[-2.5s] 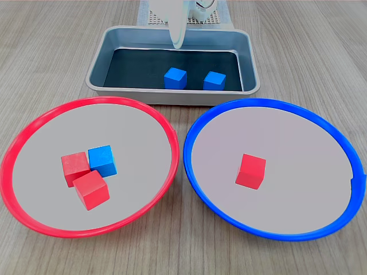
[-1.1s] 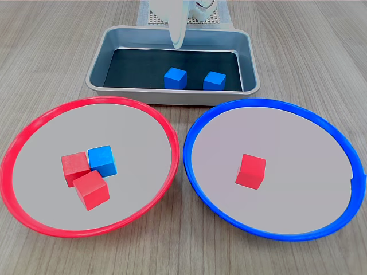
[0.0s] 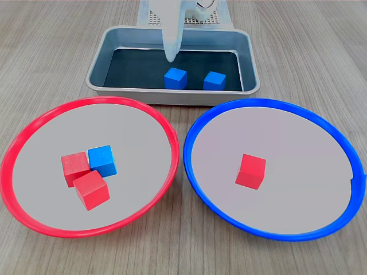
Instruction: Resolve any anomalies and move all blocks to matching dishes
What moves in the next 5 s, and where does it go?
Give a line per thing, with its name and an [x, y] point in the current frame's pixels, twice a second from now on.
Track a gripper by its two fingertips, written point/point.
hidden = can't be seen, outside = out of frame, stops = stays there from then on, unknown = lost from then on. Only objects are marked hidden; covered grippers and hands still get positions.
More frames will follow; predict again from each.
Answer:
blue cube: [175, 79] [176, 79] [182, 74] [218, 70] [274, 160] [271, 166] stops
red cube: [251, 171] [251, 171] [251, 171] [251, 171] [251, 172] [244, 175] [244, 175] [244, 175] [238, 167] [202, 127] [166, 86]
white robot gripper: [175, 54]/[170, 61] [180, 66]/[173, 80] [185, 69]/[179, 83] [216, 65]/[219, 76] [265, 139]/[295, 154] [236, 139]/[288, 167] [240, 131]/[271, 178] [252, 151]/[238, 175] [240, 156]/[224, 183] [202, 119]/[186, 143] [164, 81]/[148, 102]

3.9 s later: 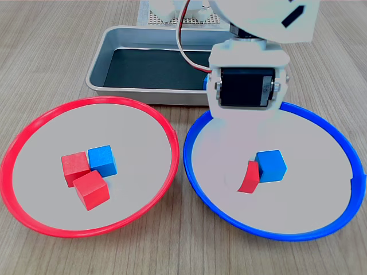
red cube: [245, 175] [209, 135] [173, 94] [122, 131] [124, 178] [124, 178] [124, 178] [128, 178] stops
blue cube: [102, 162] [102, 162] [102, 162] [102, 162] [101, 162] [101, 162] [101, 162] [101, 161] [95, 154] [171, 101] [245, 170]
white robot gripper: [247, 164]/[232, 191] [209, 126]/[193, 151] [172, 88]/[155, 110] [119, 123]/[108, 149] [138, 148]/[133, 175] [113, 128]/[111, 151] [111, 136]/[101, 163] [122, 151]/[108, 171] [119, 160]/[108, 169] [174, 93]/[190, 115] [232, 121]/[267, 157]

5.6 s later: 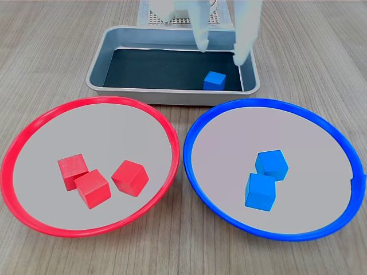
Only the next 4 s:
blue cube: [272, 166] [272, 166] [272, 166] [274, 167] [281, 172] [286, 176] stops
blue cube: [214, 82] [214, 82] [213, 77] [217, 86] [234, 128] [247, 162] stops
white robot gripper: [203, 51]/[238, 65] [197, 69]/[228, 80] [200, 72]/[225, 83] [206, 65]/[221, 76] [218, 64]/[223, 73] [222, 59]/[218, 65] [189, 42]/[187, 42] [181, 46]/[179, 43] [180, 48]/[178, 44]

